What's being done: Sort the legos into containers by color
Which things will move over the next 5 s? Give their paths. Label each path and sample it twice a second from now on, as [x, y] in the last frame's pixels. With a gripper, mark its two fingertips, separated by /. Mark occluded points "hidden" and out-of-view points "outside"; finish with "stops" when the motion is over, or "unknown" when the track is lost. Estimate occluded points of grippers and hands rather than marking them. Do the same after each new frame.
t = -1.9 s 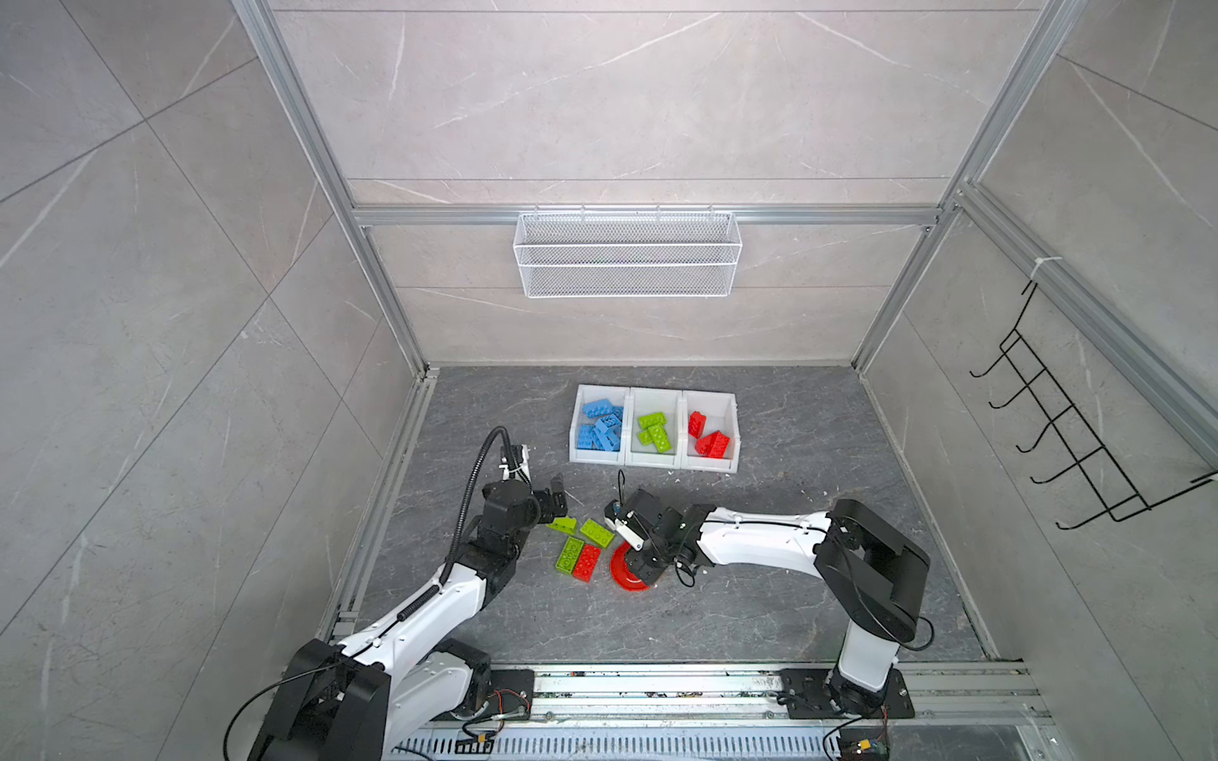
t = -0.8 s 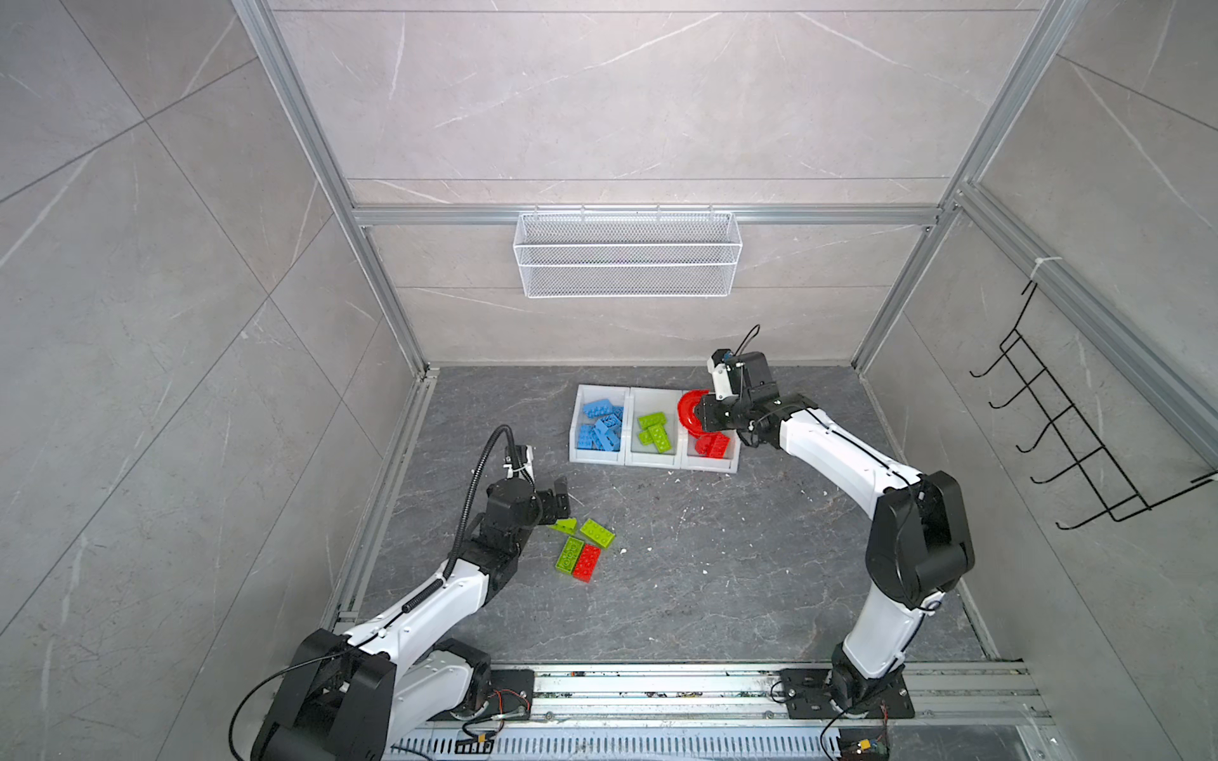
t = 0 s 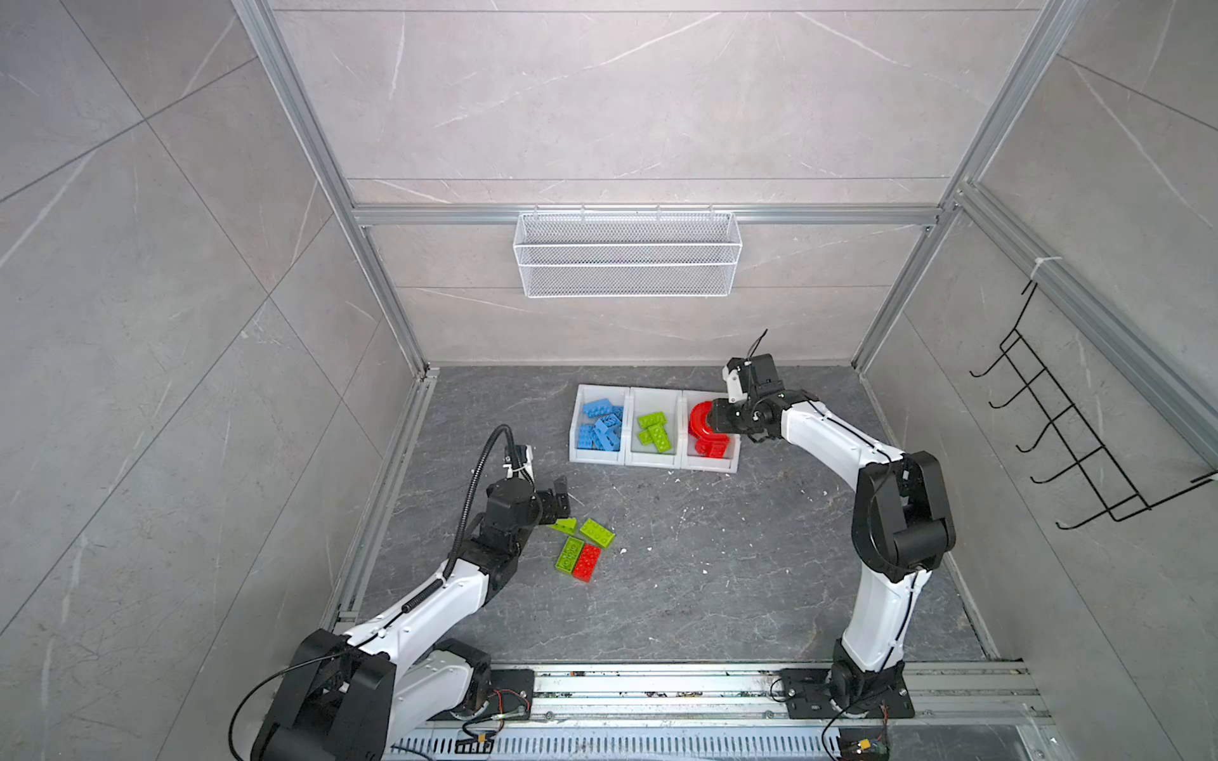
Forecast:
small green lego: [563, 525] [563, 525] [563, 525] hidden hidden hidden hidden hidden [577, 493] hidden hidden
left gripper: [567, 497]/[567, 516] [567, 497]/[567, 516] [567, 495]/[567, 514] [567, 503]/[572, 525] [580, 506]/[582, 529] [587, 501]/[585, 522] [582, 504]/[579, 527] [577, 510]/[575, 529] [592, 472]/[586, 491] [647, 414]/[643, 435] [658, 413]/[653, 434]
right gripper: [714, 409]/[718, 430] [718, 411]/[721, 438] [664, 506]/[685, 537] [669, 490]/[690, 525] stops

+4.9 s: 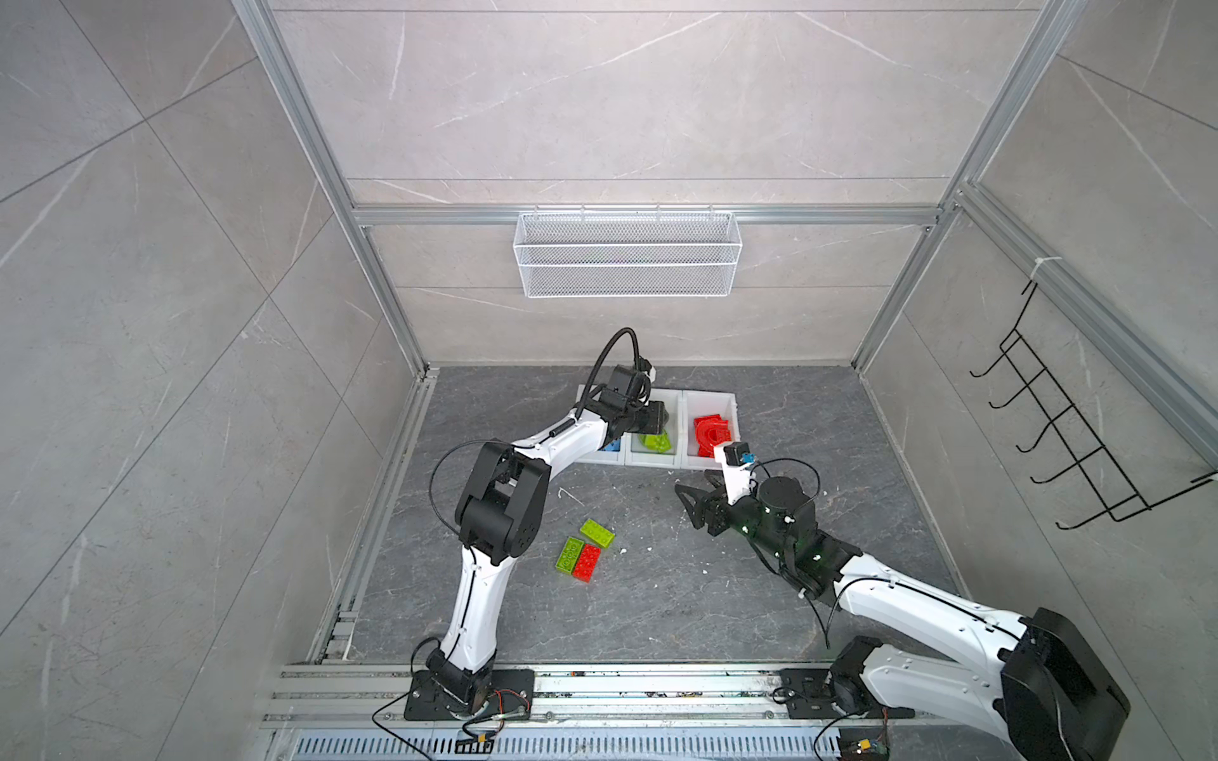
left gripper: [664, 409]/[658, 430] [636, 426]/[630, 451] [613, 527]/[609, 557] [611, 527]/[609, 557] [614, 522]/[614, 550] [622, 516]/[622, 543] [629, 508]/[629, 536] [637, 501]/[635, 529] [646, 504]/[645, 531] [658, 511]/[649, 534] [657, 514]/[647, 535]

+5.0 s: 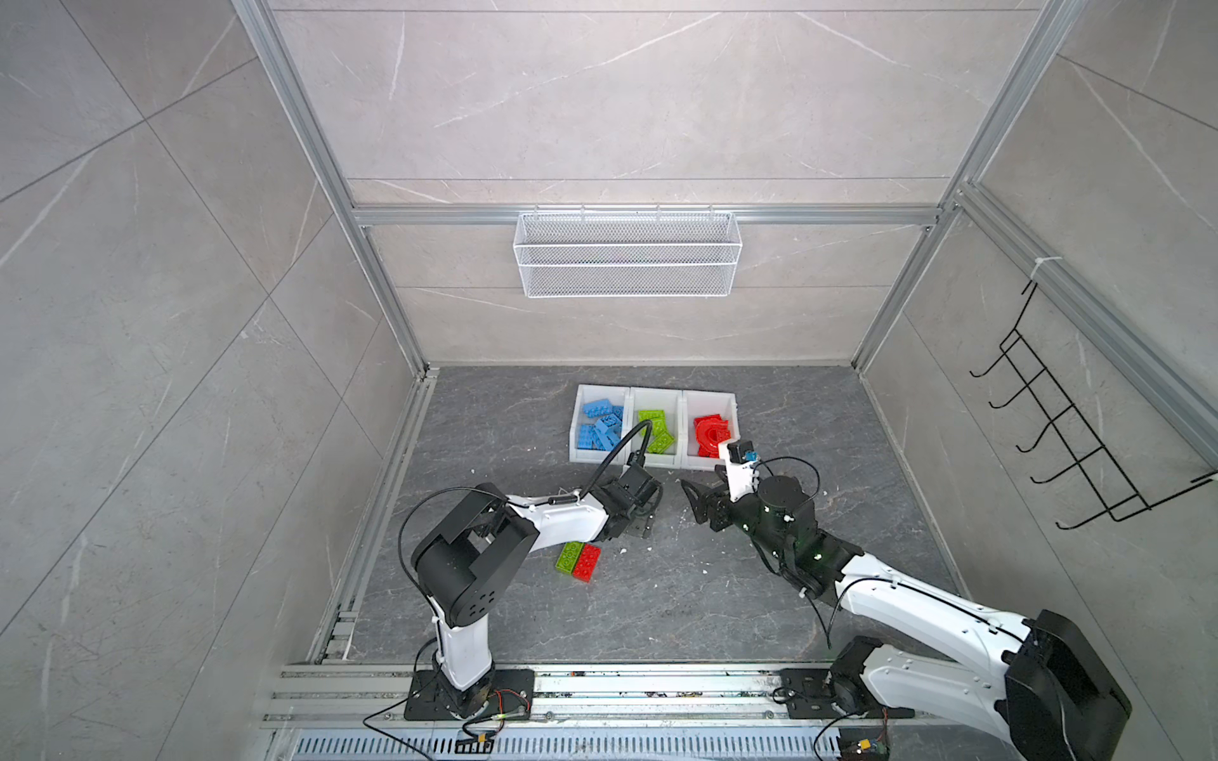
left gripper: [657, 514]/[647, 535] [658, 498]/[647, 519] [672, 424]/[662, 445] [674, 430]/[664, 451] [657, 441]/[647, 466] [615, 548]/[611, 580] [603, 574]/[602, 605] [611, 565]/[609, 595] [619, 551]/[618, 581] [617, 551]/[614, 579] [623, 545]/[615, 566]

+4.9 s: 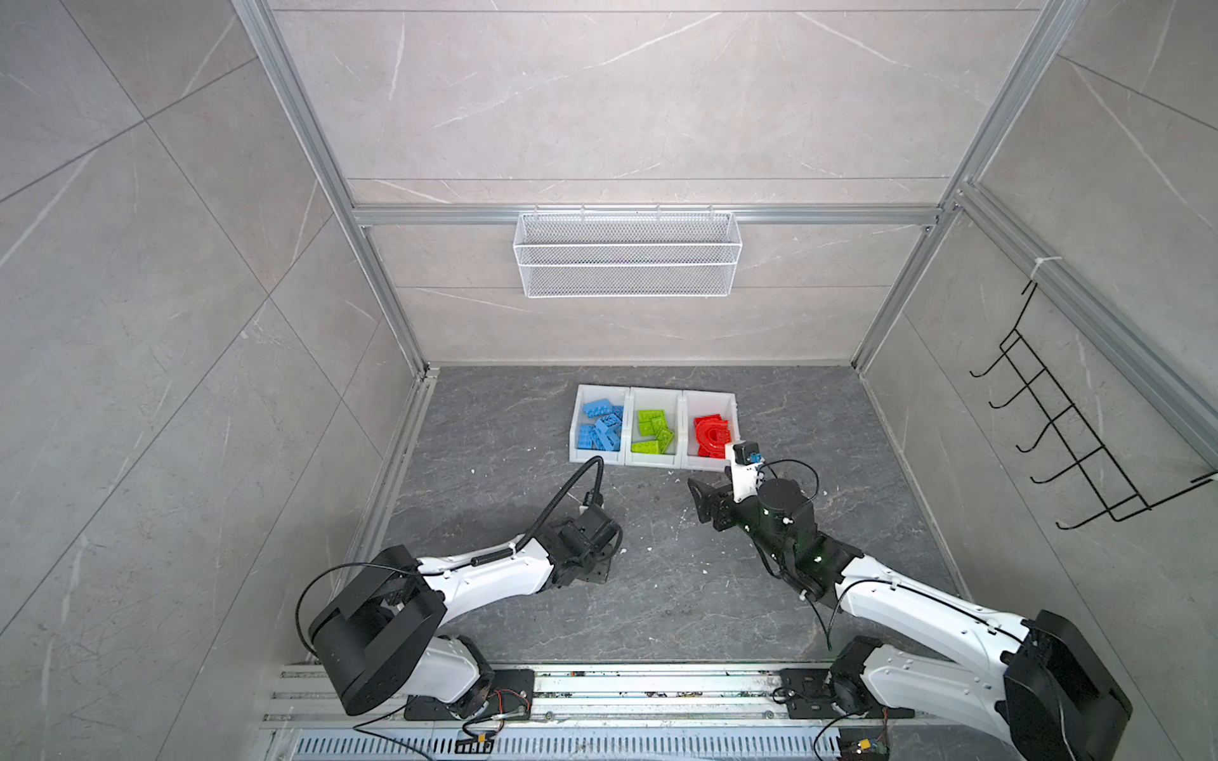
left gripper: [613, 559]/[605, 580] [652, 506]/[643, 528] [690, 457]/[680, 480] [717, 424]/[707, 447] [718, 410]/[708, 434] [690, 434]/[681, 461] [620, 505]/[613, 532] [610, 528]/[602, 553] stops
right gripper: [687, 479]/[702, 521] [716, 472]/[724, 516] [742, 466]/[745, 512] [754, 465]/[753, 514] [739, 469]/[742, 517] [719, 478]/[726, 523] [686, 491]/[701, 531] stops

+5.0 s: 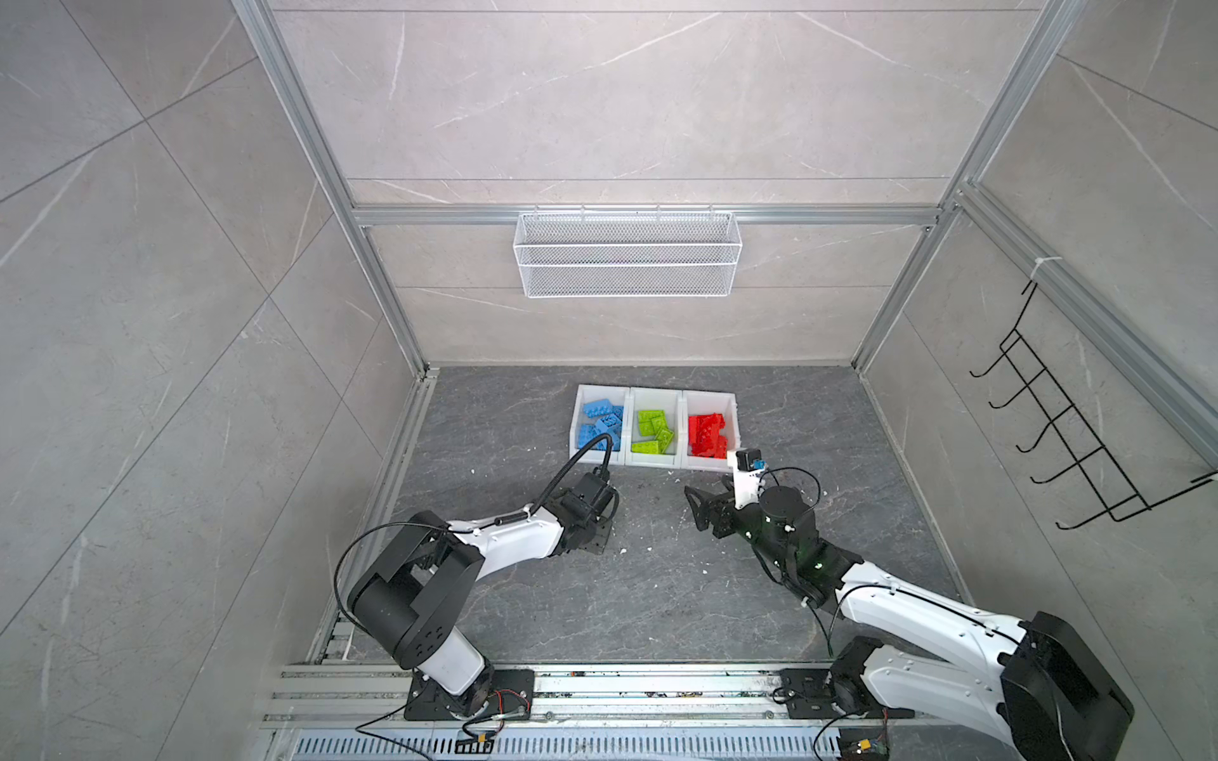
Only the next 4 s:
left gripper: [611, 531]/[601, 552] [644, 466]/[635, 488] [663, 433]/[652, 457] [666, 427]/[656, 452] [593, 461]/[588, 488] [520, 486]/[520, 514] [518, 485]/[518, 514] [514, 483]/[515, 512] [506, 485]/[510, 514]
right gripper: [685, 489]/[700, 529] [687, 486]/[702, 527] [689, 483]/[704, 525] [692, 480]/[706, 522] [736, 471]/[738, 510] [778, 469]/[771, 504] stops

